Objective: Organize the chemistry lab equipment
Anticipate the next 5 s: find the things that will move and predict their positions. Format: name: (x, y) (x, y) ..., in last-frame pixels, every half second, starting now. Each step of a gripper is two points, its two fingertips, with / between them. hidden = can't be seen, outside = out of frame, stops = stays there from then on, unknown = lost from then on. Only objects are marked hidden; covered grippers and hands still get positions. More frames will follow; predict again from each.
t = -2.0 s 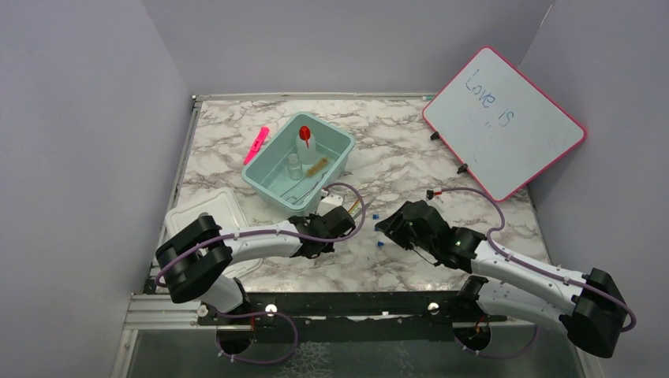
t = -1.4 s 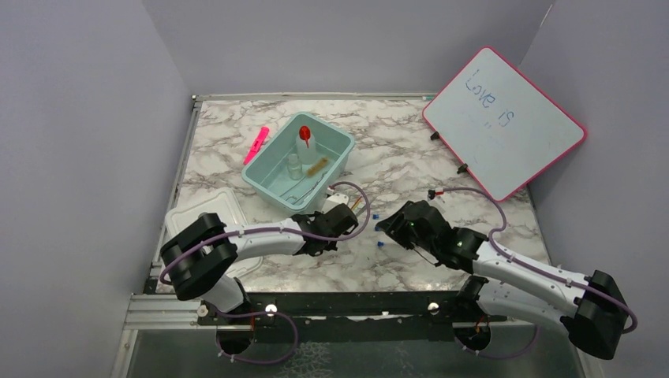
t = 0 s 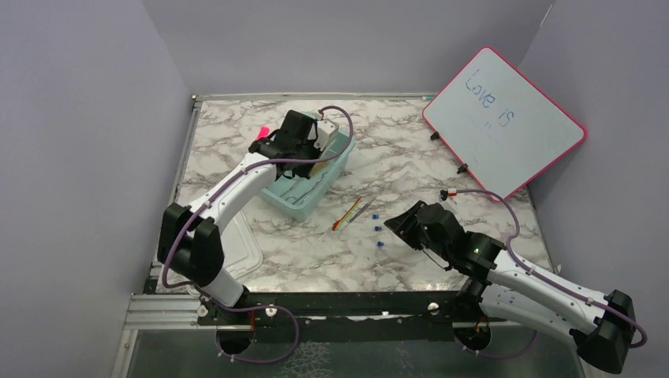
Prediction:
bundle of coloured plastic spatulas: (347, 214) (347, 214) (347, 214) (347, 214) (347, 214) (347, 214) (349, 215) (352, 204) (335, 176) (316, 162) (315, 174)
robot's left gripper: (310, 169)/(310, 169) (311, 179)/(315, 181) (313, 155)/(321, 160) (351, 190)/(356, 195) (349, 211)/(357, 216) (342, 217)/(350, 222) (345, 219)/(348, 221) (345, 214)/(346, 214) (343, 165)/(344, 166) (309, 161)/(311, 162) (312, 181)/(313, 182)

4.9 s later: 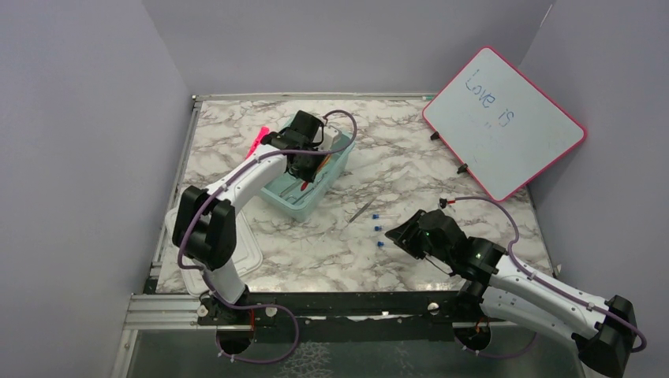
bundle of coloured plastic spatulas: (316, 171) (310, 187) (310, 187) (310, 187) hidden hidden hidden hidden (310, 187) stops
metal tweezers: (361, 211) (361, 211) (361, 211) (361, 211) (361, 211) (361, 211) (361, 210) hidden hidden hidden (311, 182)
robot's left gripper: (312, 178)/(313, 179) (312, 172)/(318, 176) (320, 148)/(328, 153) (356, 178)/(365, 186) (362, 204)/(371, 211) (360, 205)/(368, 212) (364, 207)/(365, 208) (362, 191)/(363, 192) (322, 151)/(323, 152) (309, 163)/(310, 164) (311, 177)/(316, 180)

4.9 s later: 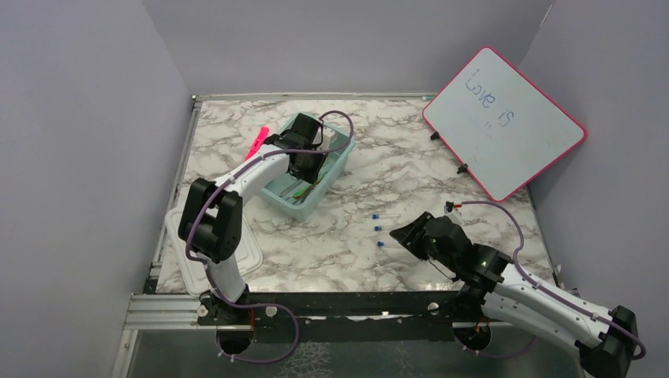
robot's left gripper: (311, 178)/(315, 181) (308, 161)/(320, 166) (327, 176)/(339, 185) (338, 197)/(349, 207) (338, 198)/(349, 210) stops
robot's right gripper: (392, 232)/(400, 239) (396, 231)/(405, 237) (381, 224)/(407, 229) (388, 241)/(416, 243) (384, 248)/(412, 245) (377, 245)/(398, 239) (380, 245)/(392, 242) (381, 247)/(401, 240) (388, 250)/(409, 244) (391, 242)/(411, 239) (397, 239)/(402, 239)

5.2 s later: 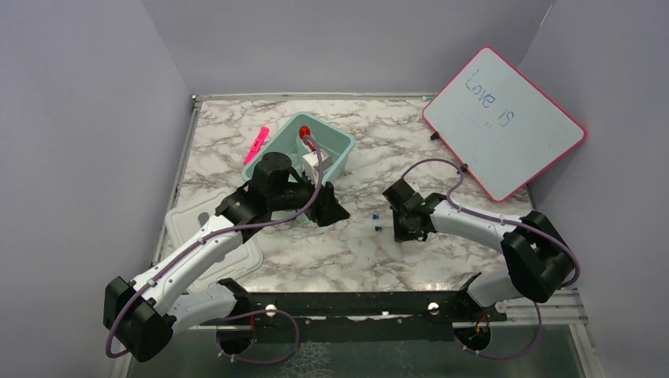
clear test tube with blue cap: hidden (382, 211) (367, 197) (366, 194) (365, 191) (364, 190) (367, 180) hidden hidden hidden hidden
robot's left gripper: (340, 202)/(350, 214) (343, 207)/(357, 217) (359, 195)/(371, 201) (368, 197)/(370, 198) (366, 193)/(368, 195) (363, 194)/(364, 197) (340, 173)/(359, 193) (331, 177)/(351, 194) (329, 189)/(348, 205) stops
robot's right gripper: (398, 239)/(401, 239) (386, 212)/(389, 212) (366, 190)/(368, 190) (364, 187)/(365, 187) (365, 178)/(372, 178) (363, 185)/(366, 184) (372, 169)/(375, 169) (400, 166)/(403, 166) (405, 173)/(408, 174) stops

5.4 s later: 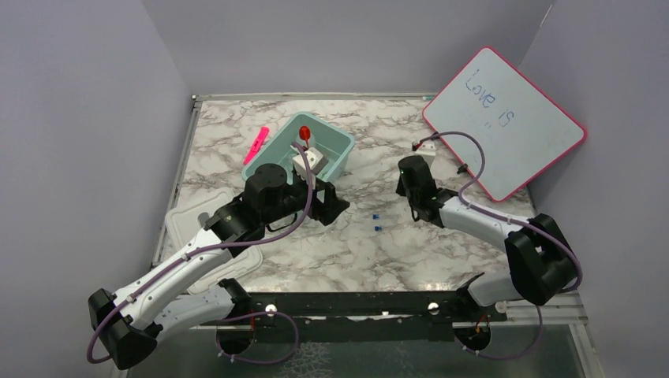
clear test tube with blue cap: (389, 228) (389, 228) (389, 228) (389, 228) (389, 228) (387, 226) (382, 226) hidden hidden (365, 189) (366, 192)
robot's left gripper: (330, 186)/(349, 203) (330, 186)/(349, 203) (330, 186)/(349, 203) (327, 195)/(347, 210) (332, 205)/(350, 219) (331, 205)/(350, 219) (331, 205)/(349, 219) (330, 204)/(349, 218) (336, 200)/(355, 209) (356, 197)/(367, 200) (367, 200)/(369, 201)
robot's right gripper: (402, 178)/(405, 179) (395, 181)/(401, 181) (391, 174)/(409, 175) (394, 211)/(415, 212) (387, 231)/(410, 230) (381, 227)/(403, 222) (374, 232)/(384, 228) (368, 226)/(370, 225) (366, 199)/(368, 199) (362, 183)/(363, 183) (360, 187)/(363, 187)

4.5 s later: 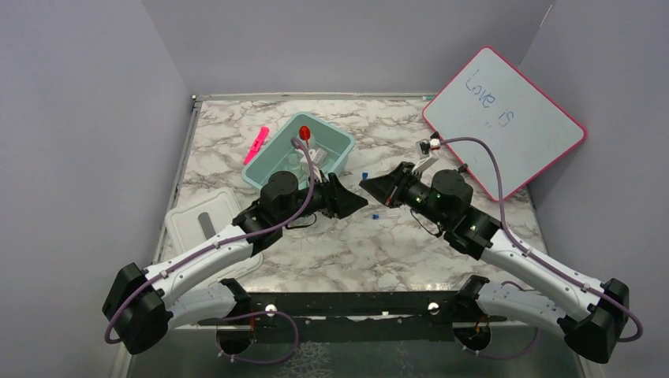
clear test tube with blue cap: (365, 189) (366, 192) (369, 191) (372, 188) (375, 184) hidden hidden (393, 183) stops
robot's left gripper: (358, 197)/(367, 200) (367, 201)/(369, 202) (366, 198)/(367, 201) (364, 204)/(365, 207) (343, 185)/(357, 200) (333, 182)/(349, 197) (333, 190)/(349, 204) stops
robot's right gripper: (362, 183)/(363, 183) (359, 187)/(364, 188) (369, 184)/(377, 183) (364, 189)/(367, 188) (375, 181)/(377, 181) (404, 182)/(407, 182) (408, 179)/(411, 179) (405, 177)/(408, 177) (405, 178)/(408, 179) (401, 181)/(407, 181) (398, 174)/(411, 175)

